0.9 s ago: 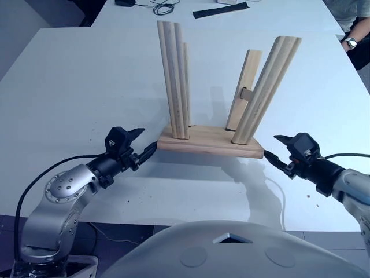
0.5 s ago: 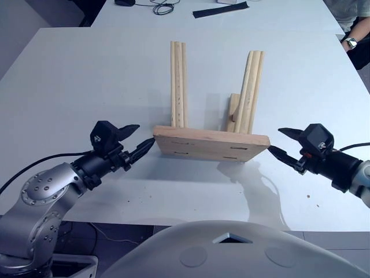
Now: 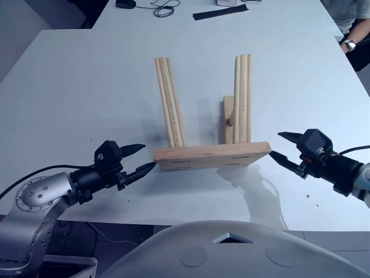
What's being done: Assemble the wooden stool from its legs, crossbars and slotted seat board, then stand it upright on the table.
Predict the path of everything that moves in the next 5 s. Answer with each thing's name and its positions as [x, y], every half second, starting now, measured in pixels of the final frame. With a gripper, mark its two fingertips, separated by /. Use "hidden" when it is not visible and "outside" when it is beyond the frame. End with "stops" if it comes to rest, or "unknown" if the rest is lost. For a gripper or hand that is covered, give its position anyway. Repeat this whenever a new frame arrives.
wooden stool: [208, 131] [205, 133] [204, 131] [203, 131] [204, 131] [208, 127] [214, 120] [213, 105] [213, 99] [199, 103] [196, 105]
left gripper: [146, 146]/[157, 163] [149, 157]/[160, 173] [156, 157]/[168, 171] [152, 152]/[163, 167] [149, 150]/[158, 164] [150, 147]/[159, 160] [150, 141]/[158, 154] [138, 126]/[147, 140] [132, 98]/[144, 113] [128, 114]/[138, 127] [112, 100]/[123, 106]
right gripper: [277, 134]/[268, 152] [267, 147]/[260, 163] [258, 153]/[248, 168] [255, 155]/[245, 169] [256, 153]/[246, 168] [263, 149]/[253, 165] [272, 142]/[262, 159] [285, 124]/[275, 144] [300, 104]/[285, 125] [293, 121]/[280, 138] [290, 96]/[274, 100]

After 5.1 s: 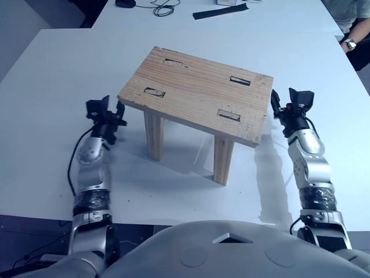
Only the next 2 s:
left gripper: [109, 95]/[120, 99] [126, 92]/[138, 95] [134, 90]/[146, 93] [135, 88]/[147, 90] [135, 86]/[148, 89]
right gripper: [290, 88]/[273, 89] [278, 92]/[265, 94] [275, 91]/[263, 93] [277, 86]/[264, 89] [277, 83]/[264, 86]

